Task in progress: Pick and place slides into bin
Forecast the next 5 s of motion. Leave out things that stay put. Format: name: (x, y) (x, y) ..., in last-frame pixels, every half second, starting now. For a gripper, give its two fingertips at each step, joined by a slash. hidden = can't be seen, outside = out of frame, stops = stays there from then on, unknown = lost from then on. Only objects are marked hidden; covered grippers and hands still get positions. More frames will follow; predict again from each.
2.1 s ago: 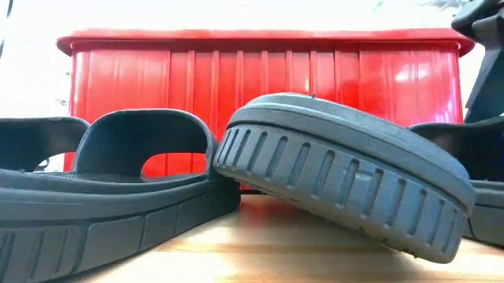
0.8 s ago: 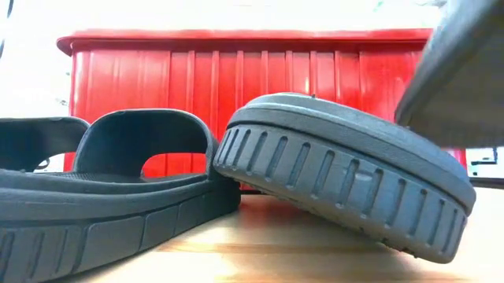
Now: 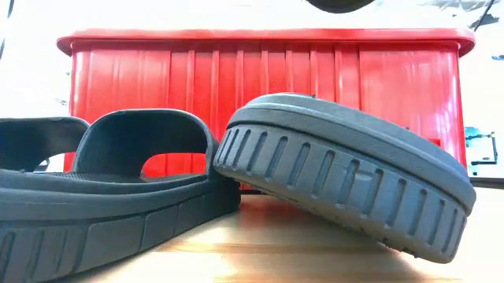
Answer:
black slide sandal: (342, 2) (334, 11) hidden hidden hidden hidden hidden hidden hidden hidden hidden
red plastic bin: (266, 110) (266, 110) (266, 110) (266, 110) (266, 110) (267, 110) (270, 110) (273, 110) (275, 110) (275, 110) (280, 110)
right gripper: outside outside outside (340, 71)/(337, 72) (339, 90)/(335, 92) (337, 110)/(334, 111) (339, 112)/(335, 113) (341, 113)/(336, 114) (343, 114)/(335, 115) (345, 113)/(332, 116) (351, 112)/(337, 115)

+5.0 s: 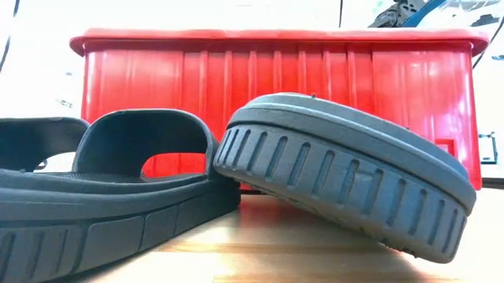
black slide sandal: (345, 173) (345, 173) (345, 173) (345, 173) (345, 173) (345, 173) (345, 173) (345, 173) (345, 173) (365, 125) (361, 76)
right gripper: (351, 112)/(337, 115) (349, 112)/(335, 115) (347, 87)/(333, 92) (347, 47)/(338, 55) (345, 28)/(340, 38) outside (311, 17)/(317, 16) (312, 57)/(314, 47) (308, 108)/(303, 99) (309, 108)/(303, 106) outside

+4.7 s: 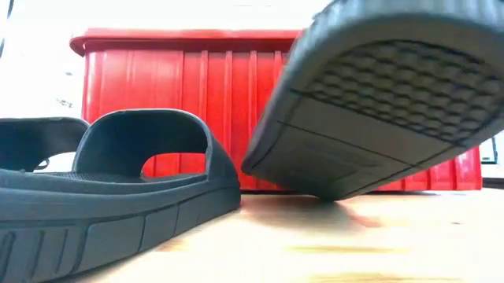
black slide sandal: (376, 96) (351, 62) (325, 29) (302, 3) (293, 11) (291, 22) hidden hidden hidden hidden hidden
right gripper: (312, 97)/(306, 97) outside outside outside outside (285, 28)/(283, 30) (285, 67)/(283, 70) (298, 83)/(295, 84) (295, 108)/(293, 109) (301, 113)/(298, 115) (302, 114)/(298, 115)

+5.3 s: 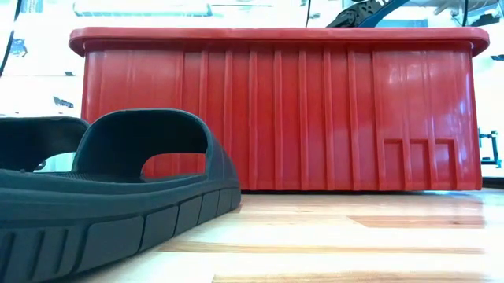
right gripper: (302, 114)/(298, 116) (303, 114)/(298, 116) (304, 108)/(296, 111) (302, 103)/(294, 106) (303, 104)/(295, 107) (304, 108)/(297, 110) stops

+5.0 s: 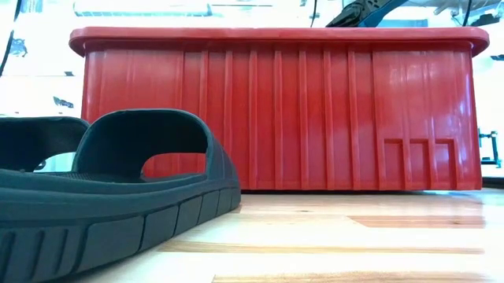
right gripper: (305, 111)/(298, 113) (305, 111)/(298, 113) (306, 111)/(298, 113) (306, 110)/(298, 113) (305, 108)/(298, 111) (305, 105)/(298, 107) (311, 94)/(305, 97) (308, 92)/(301, 95) (301, 94)/(295, 97) (304, 110)/(298, 113) (321, 121)/(313, 123)

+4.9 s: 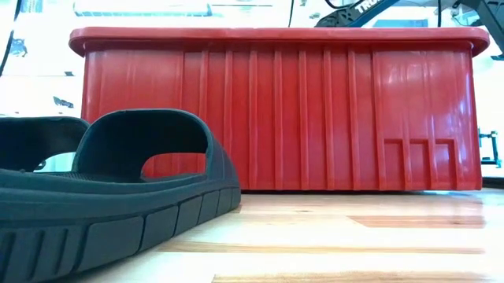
right gripper: (318, 120)/(311, 123) (331, 123)/(323, 125) (309, 99)/(303, 103) (288, 75)/(282, 81) (261, 40)/(260, 49) (261, 13)/(280, 9) outside outside outside outside outside
left gripper: outside outside outside outside outside outside outside outside (26, 42)/(31, 38) (50, 65)/(54, 61) (54, 128)/(61, 121)

